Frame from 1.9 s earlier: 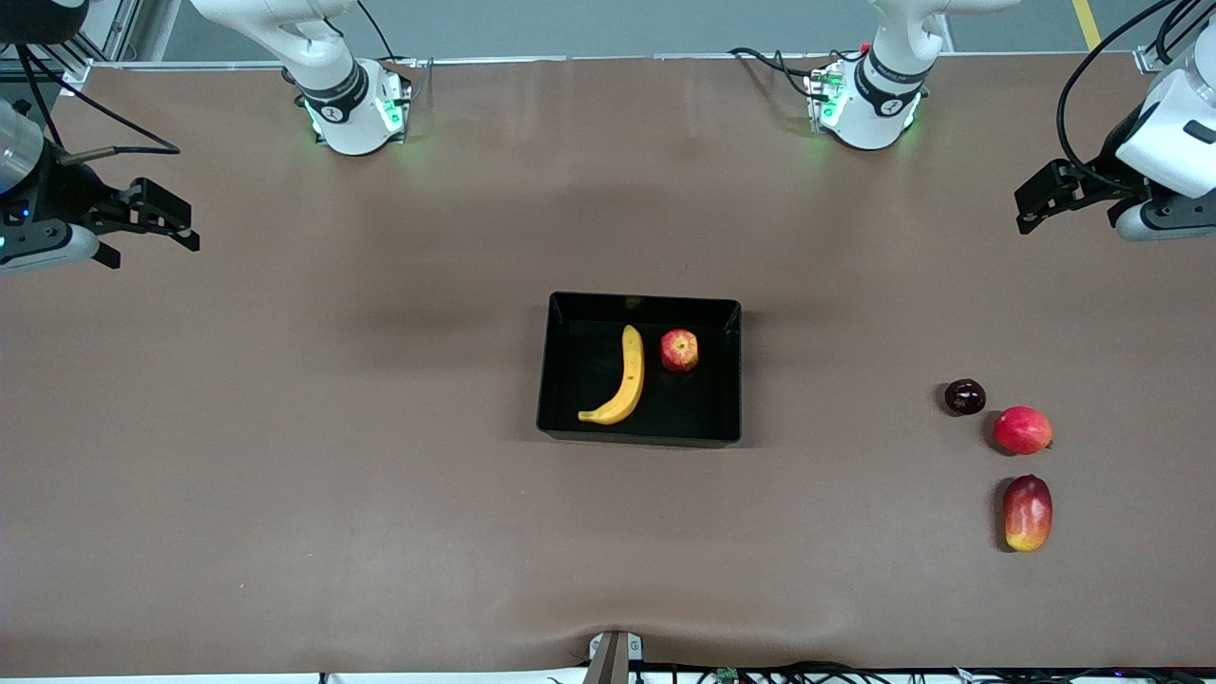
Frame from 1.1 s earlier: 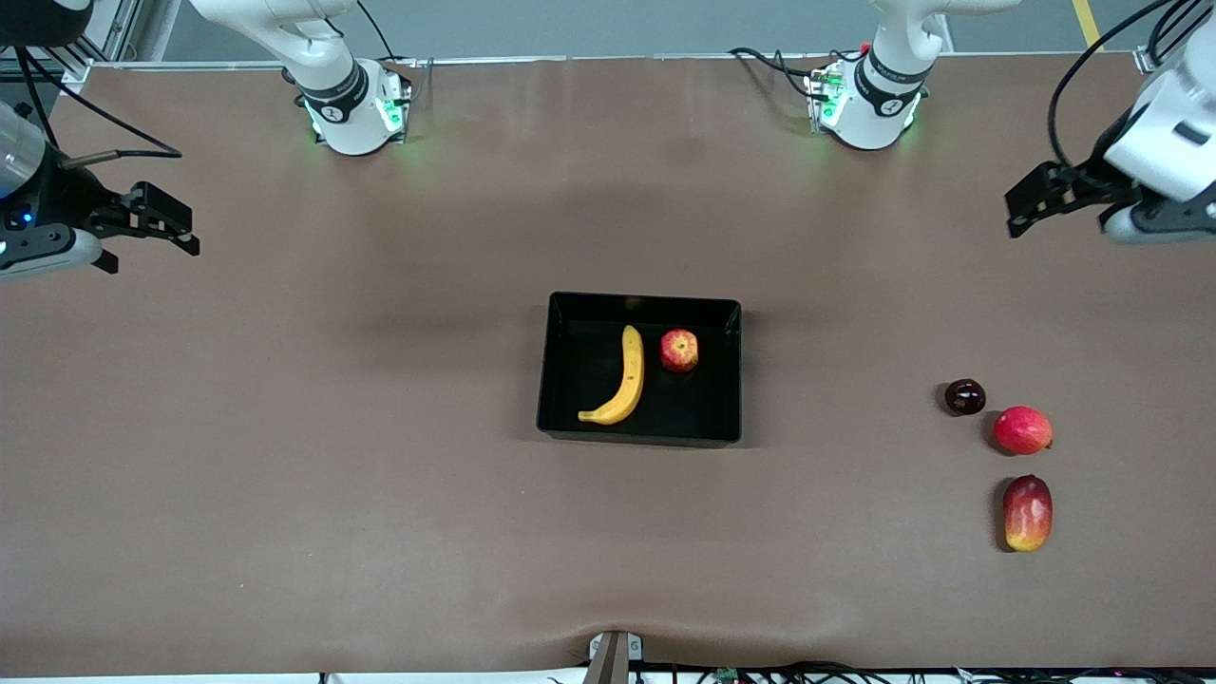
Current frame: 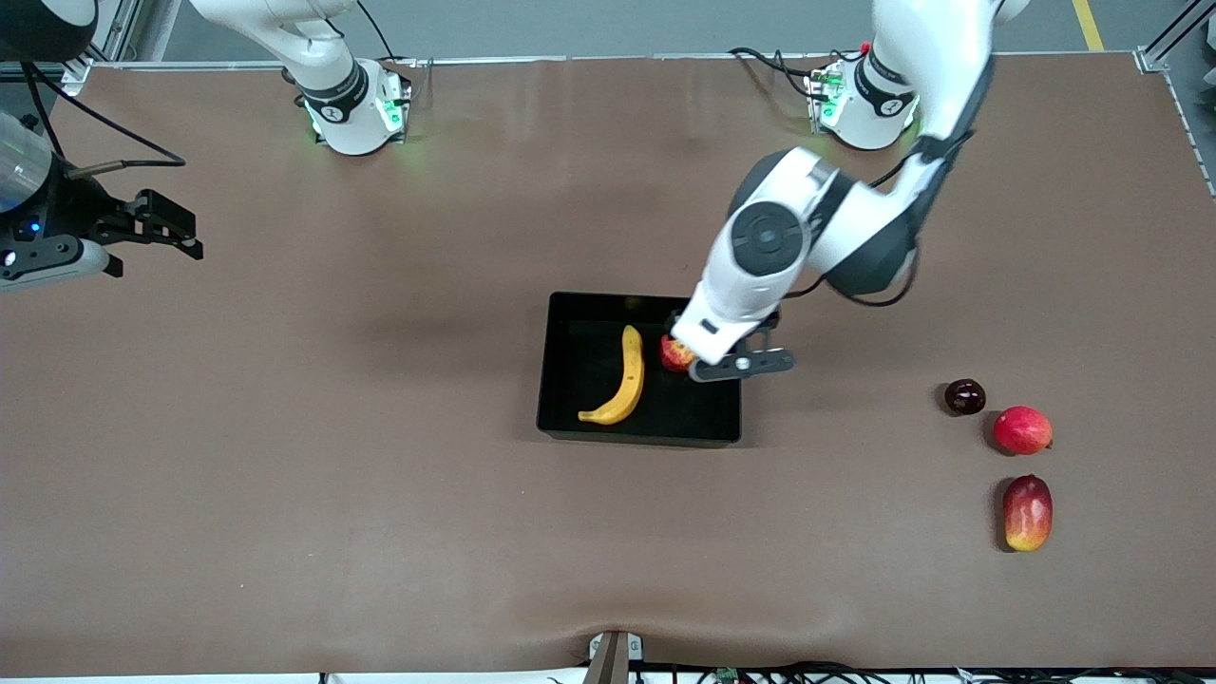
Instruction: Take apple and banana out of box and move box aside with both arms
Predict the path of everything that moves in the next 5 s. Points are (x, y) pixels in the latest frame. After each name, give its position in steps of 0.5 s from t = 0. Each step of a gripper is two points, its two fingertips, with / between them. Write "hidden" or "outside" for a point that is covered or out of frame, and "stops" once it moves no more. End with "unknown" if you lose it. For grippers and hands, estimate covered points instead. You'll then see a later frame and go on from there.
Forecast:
red-yellow apple: (678, 350) hidden (682, 352) (693, 357) (725, 373) (839, 415) (939, 420) (973, 444) (1001, 457) (1002, 470) (971, 483)
robot's left gripper: (684, 337)/(742, 331) (657, 353)/(709, 352) (653, 349)/(702, 347) (667, 356)/(701, 354) (697, 373)/(736, 374) (831, 407)/(876, 408) (921, 416)/(964, 413) (957, 441)/(997, 435) (983, 460)/(1024, 456) (989, 463)/(1029, 460) (956, 481)/(993, 478)

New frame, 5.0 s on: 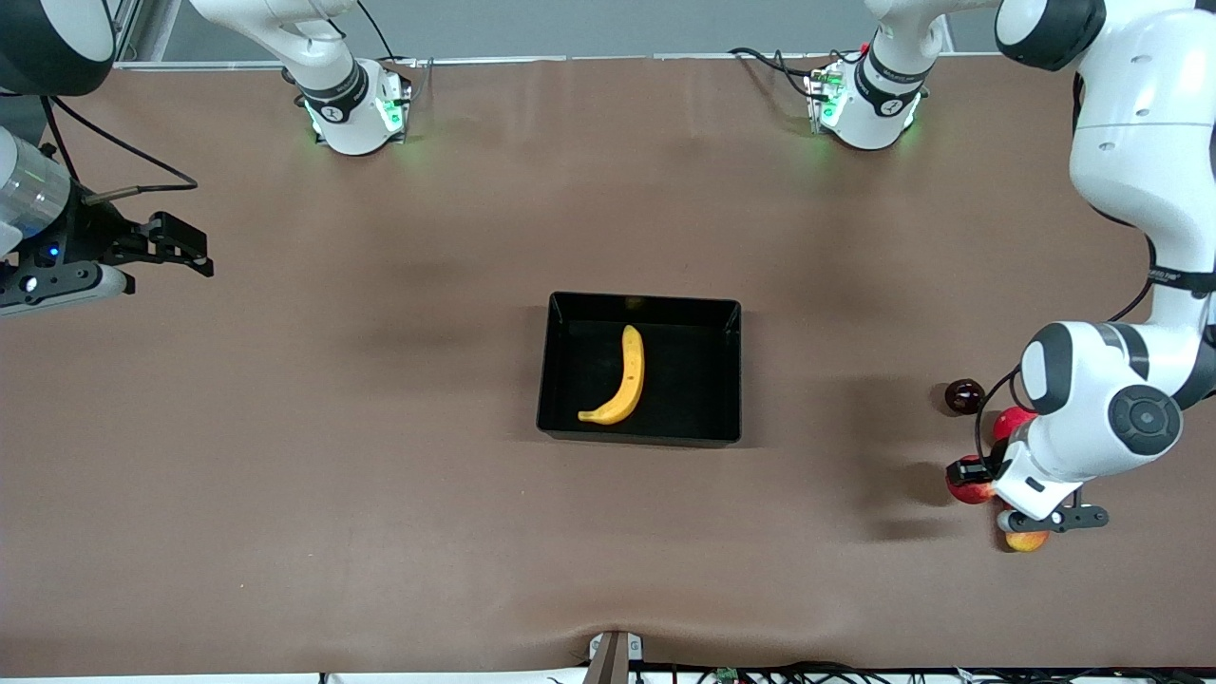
robot's left gripper: (956, 481)/(993, 478) (945, 481)/(982, 479) (974, 495)/(1034, 492) (983, 467)/(1050, 459) (838, 432)/(900, 419) (700, 415)/(760, 408) (627, 399)/(682, 400) (602, 374)/(652, 377) (592, 371)/(640, 376) (595, 373)/(638, 377) (604, 379)/(623, 381)
robot's right gripper: (136, 286)/(209, 270) (137, 287)/(209, 271) (136, 287)/(208, 271) (136, 287)/(208, 271) (137, 288)/(209, 272) (138, 288)/(210, 272) (138, 289)/(210, 273) (139, 289)/(210, 273) (138, 289)/(210, 273) (137, 289)/(208, 274) (179, 332)/(242, 320)

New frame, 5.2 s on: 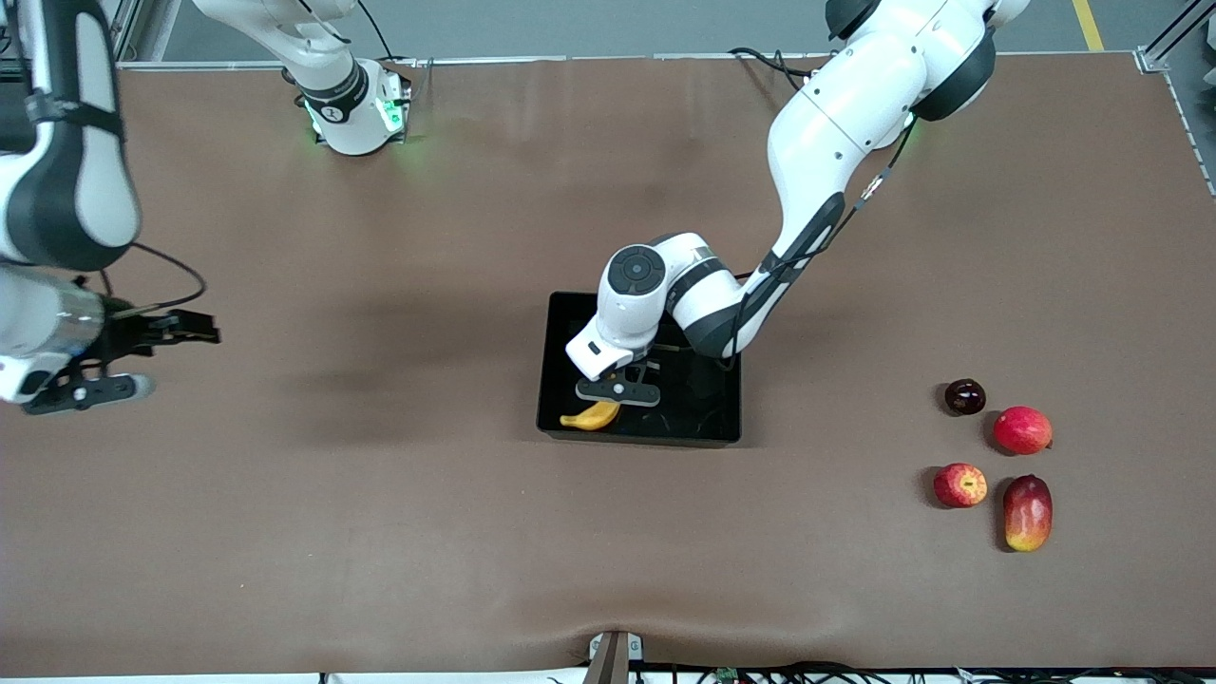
yellow banana: (606, 386) (618, 406) (661, 418) (805, 439) (884, 441) (901, 439) stops
black rectangular box: (640, 369) (646, 380) (646, 380) (646, 380) (646, 380) (646, 380) (633, 389) (582, 394) (502, 388) (417, 379) (351, 375)
robot's left gripper: (604, 384)/(622, 386) (610, 402)/(629, 404) (662, 412)/(683, 411) (811, 435)/(832, 432) (886, 438)/(906, 435) (896, 437)/(917, 434) (905, 452)/(961, 442) (953, 446)/(1020, 426) (968, 427)/(1041, 406) (1001, 379)/(1079, 360) (1029, 313)/(1109, 305)
robot's right gripper: (153, 348)/(215, 336) (192, 335)/(245, 330) (296, 339)/(349, 342) (381, 357)/(435, 362) (462, 379)/(514, 385) (517, 397)/(561, 399) (541, 402)/(546, 402) (493, 394)/(496, 395) (408, 390)/(412, 390) (329, 383)/(332, 384) (222, 390)/(225, 390)

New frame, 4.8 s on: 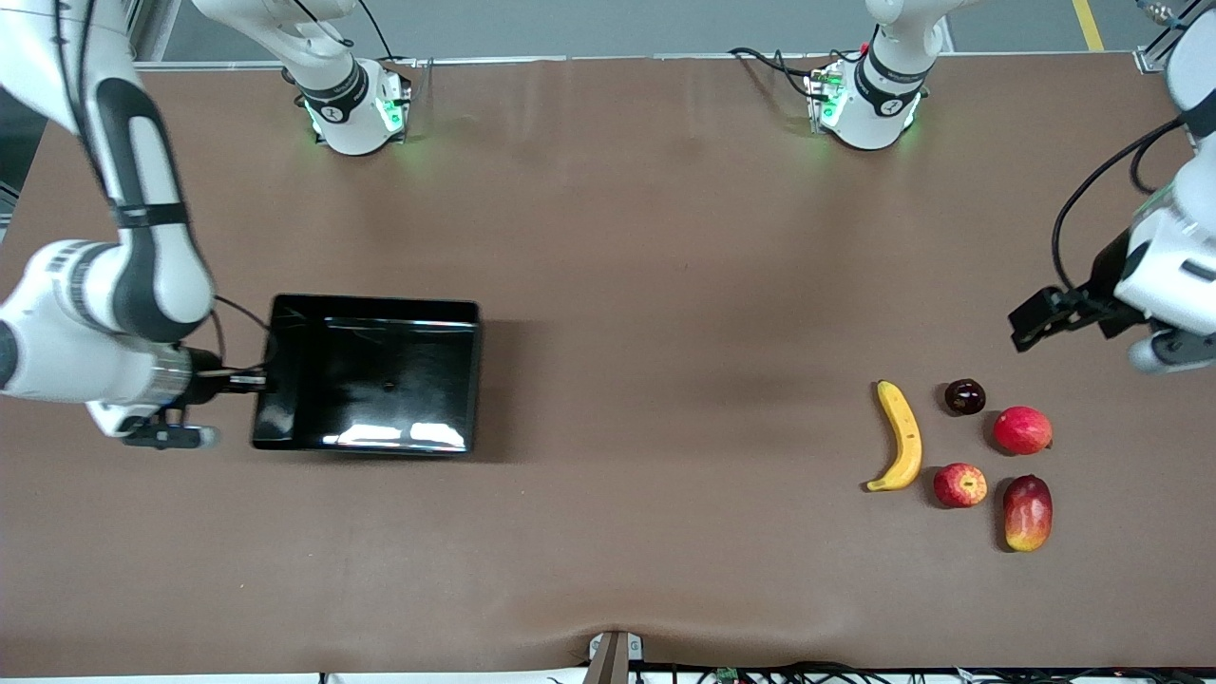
black rectangular box: (369, 374) (327, 376) (286, 377) (262, 378) stops
robot's left gripper: (1019, 344)/(1099, 332) (1034, 284)/(1117, 278) (1028, 270)/(1111, 264) (1017, 254)/(1100, 250) (1014, 259)/(1097, 255) (1007, 268)/(1089, 264) stops
robot's right gripper: (268, 386)/(271, 386) (177, 392)/(179, 392) (168, 391)/(181, 390) (151, 378)/(190, 373) (90, 371)/(139, 356) (19, 407)/(94, 379) (35, 339)/(117, 318) (81, 281)/(155, 278) (63, 250)/(140, 248) stops

